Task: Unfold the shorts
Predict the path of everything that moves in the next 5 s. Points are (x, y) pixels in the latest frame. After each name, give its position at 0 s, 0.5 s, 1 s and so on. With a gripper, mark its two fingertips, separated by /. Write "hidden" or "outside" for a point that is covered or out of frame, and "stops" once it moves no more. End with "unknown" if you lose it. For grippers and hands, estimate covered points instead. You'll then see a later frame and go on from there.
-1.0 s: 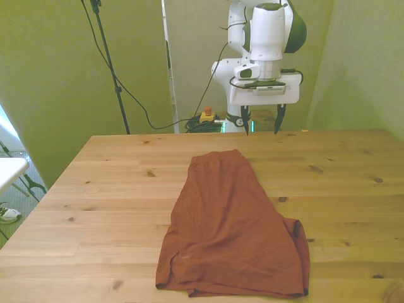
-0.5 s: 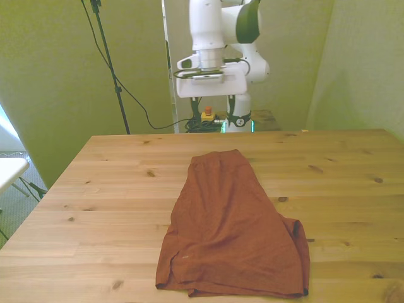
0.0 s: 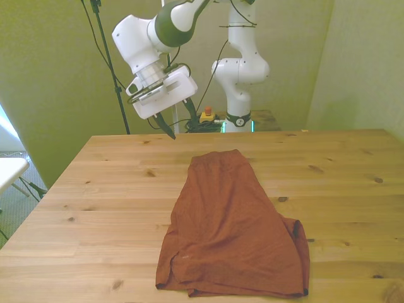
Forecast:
rust-orange shorts: (231, 232) (231, 232) (231, 232) (231, 232) (231, 231) (232, 230) (232, 229) (238, 228) (244, 226) stops
gripper: (175, 135)/(196, 127) (183, 149)/(202, 138) (190, 160)/(207, 147) (195, 158)/(210, 143) (196, 159)/(204, 150) (198, 156)/(201, 153) (212, 146)/(212, 146) (252, 138)/(252, 138) (273, 138)/(273, 138) (278, 143)/(283, 137) (215, 163)/(233, 152)

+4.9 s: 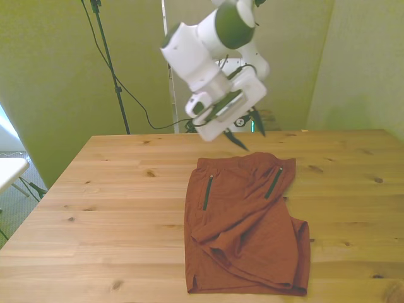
rust-orange shorts: (246, 225) (246, 225) (246, 225) (246, 225) (246, 225) (246, 225) (246, 225) (247, 225) (250, 225) (261, 226) (270, 227)
gripper: (237, 151)/(253, 140) (178, 208)/(207, 205) (186, 222)/(214, 231) (194, 225)/(221, 234) (195, 228)/(214, 234) (199, 229)/(207, 232) (203, 230)/(203, 230) (240, 213)/(240, 213) (306, 216)/(306, 216) (349, 219)/(349, 219) (373, 222)/(373, 222)

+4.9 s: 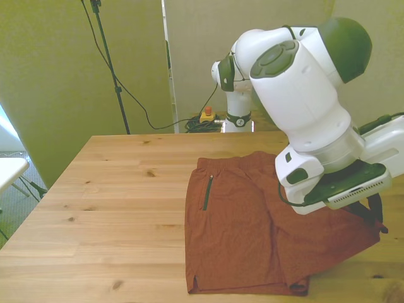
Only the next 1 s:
gripper: (370, 219)/(370, 219) (382, 227)/(389, 224) (316, 229)/(340, 226)

